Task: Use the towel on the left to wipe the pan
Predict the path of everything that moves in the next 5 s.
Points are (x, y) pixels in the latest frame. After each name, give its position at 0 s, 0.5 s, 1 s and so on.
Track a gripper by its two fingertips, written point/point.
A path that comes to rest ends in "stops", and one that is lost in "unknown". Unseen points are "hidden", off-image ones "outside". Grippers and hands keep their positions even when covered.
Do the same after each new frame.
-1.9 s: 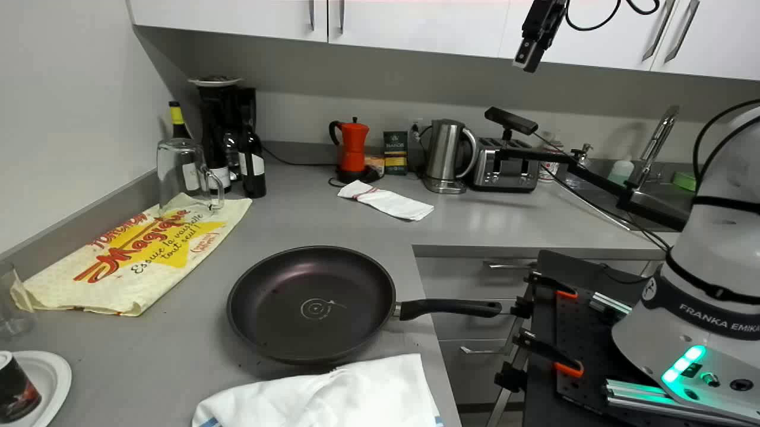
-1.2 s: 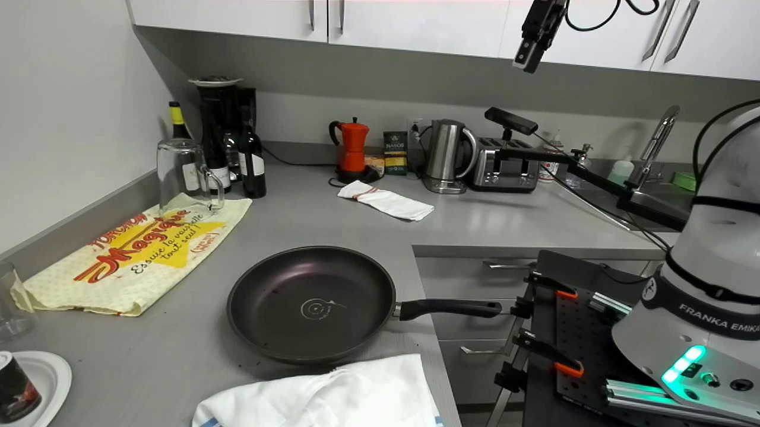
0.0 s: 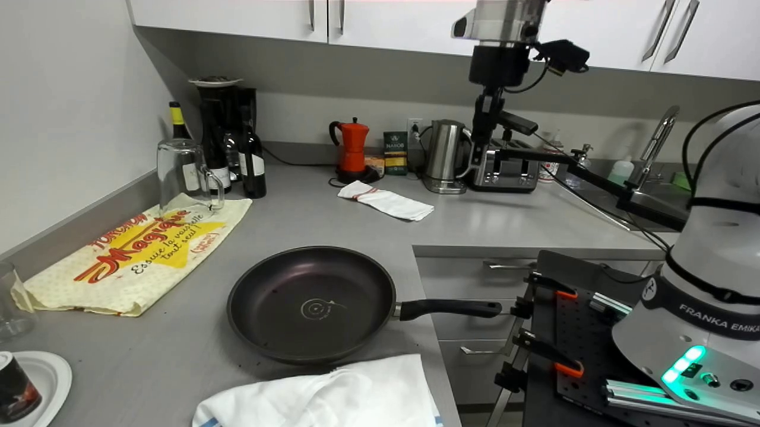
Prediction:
gripper: (480, 150)/(473, 166) (448, 219)/(444, 251) (384, 251)/(370, 288) (351, 297)/(333, 345) (328, 336)/(305, 393) (307, 348)/(283, 409) (306, 360)/(284, 423) (301, 359)/(277, 418) (307, 366)/(282, 425) (303, 374)/outside (295, 380)/outside

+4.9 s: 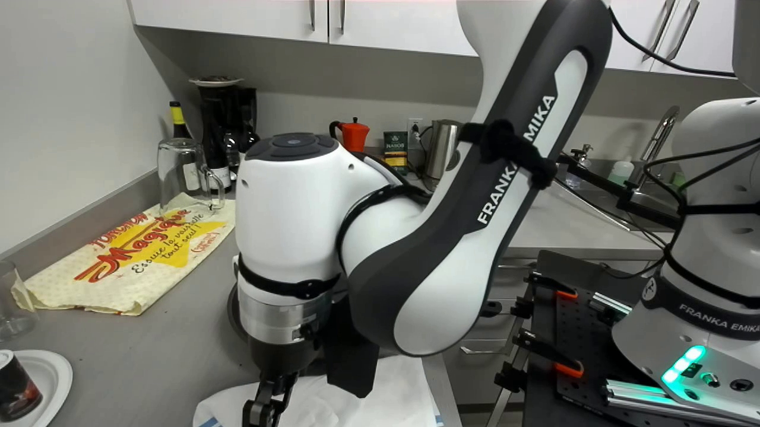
white towel with blue stripes: (289, 412) (289, 412) (287, 412) (283, 411) (249, 383) (289, 325) (330, 266) (352, 250) (347, 260) (338, 262) (332, 259)
gripper: (295, 378)/outside (302, 383)/outside (310, 403)/outside (299, 413)/(295, 421) (276, 368)/(271, 376) (291, 276)/(287, 281) (344, 234)/(341, 238) (362, 241)/(360, 245) (363, 257)/(361, 262) (349, 254)/(347, 258) (348, 252)/(346, 256)

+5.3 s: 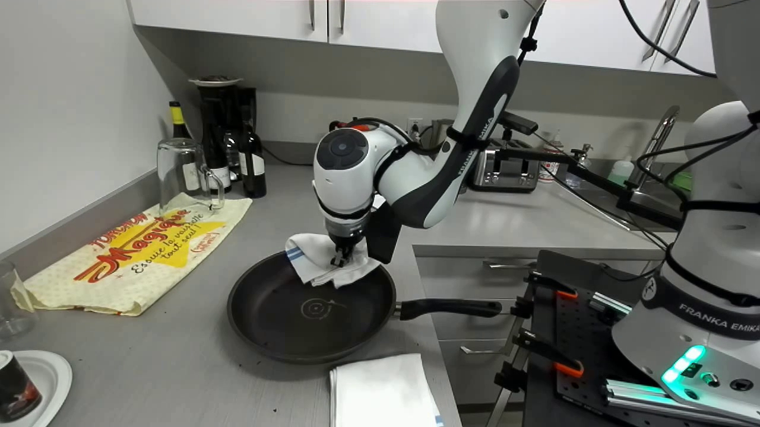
white towel with blue stripes: (331, 260) (329, 261) (329, 263) (331, 274) (323, 297) (315, 315) (308, 327) (304, 331) (289, 325) (275, 340) (286, 374)
gripper: (348, 255)/(346, 259) (347, 259)/(346, 264) (347, 265)/(346, 270) (345, 280)/(343, 285) (338, 300)/(334, 304) (331, 321)/(327, 325) (322, 343)/(317, 347) (320, 342)/(315, 346) (294, 316)/(289, 321) (279, 324)/(273, 331) (297, 363)/(292, 371)

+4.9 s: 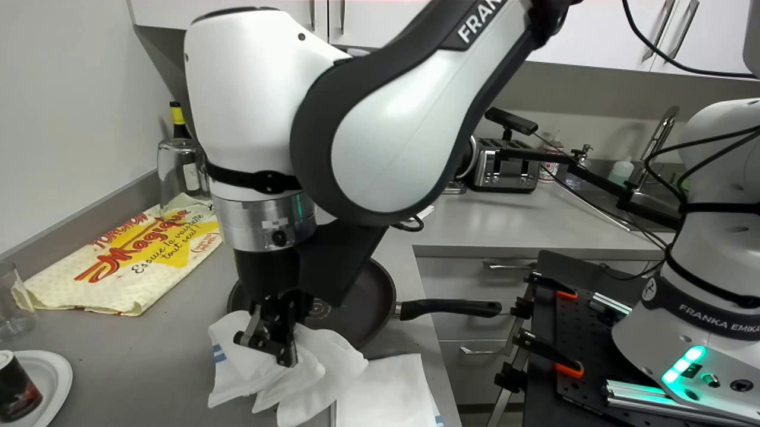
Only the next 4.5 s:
white towel with blue stripes: (284, 366) (293, 394) (295, 410) (291, 410) (298, 408) stops
gripper: (293, 353)/(288, 360) (310, 390)/(306, 399) (306, 422)/outside (299, 397)/(293, 414) (300, 364)/(276, 416) (327, 315)/(301, 366) (385, 236)/(367, 263) (415, 161)/(400, 176) (449, 124)/(438, 134) (458, 113)/(448, 121)

